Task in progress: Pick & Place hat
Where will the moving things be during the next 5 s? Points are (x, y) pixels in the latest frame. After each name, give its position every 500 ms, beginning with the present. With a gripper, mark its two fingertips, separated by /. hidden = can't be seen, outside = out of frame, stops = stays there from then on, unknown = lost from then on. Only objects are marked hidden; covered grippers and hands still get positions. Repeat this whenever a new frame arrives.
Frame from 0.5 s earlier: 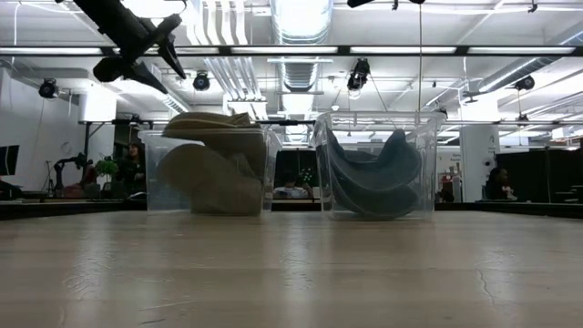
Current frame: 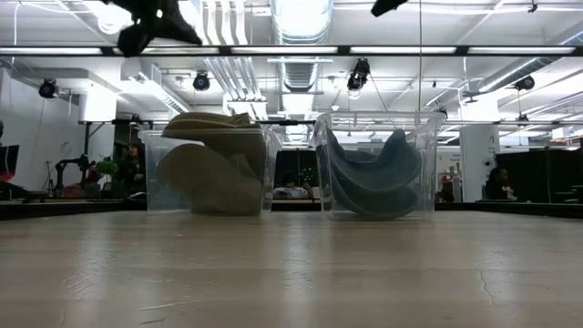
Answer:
robot's left gripper: (195, 42)/(196, 41) outside outside (159, 15)/(159, 15) (143, 41)/(142, 41) (133, 55)/(133, 55) (137, 70)/(137, 69) stops
robot's right gripper: (371, 15)/(371, 15) outside outside (497, 2)/(497, 2) (512, 34)/(512, 34) (511, 63)/(511, 63) (483, 79)/(483, 79) stops

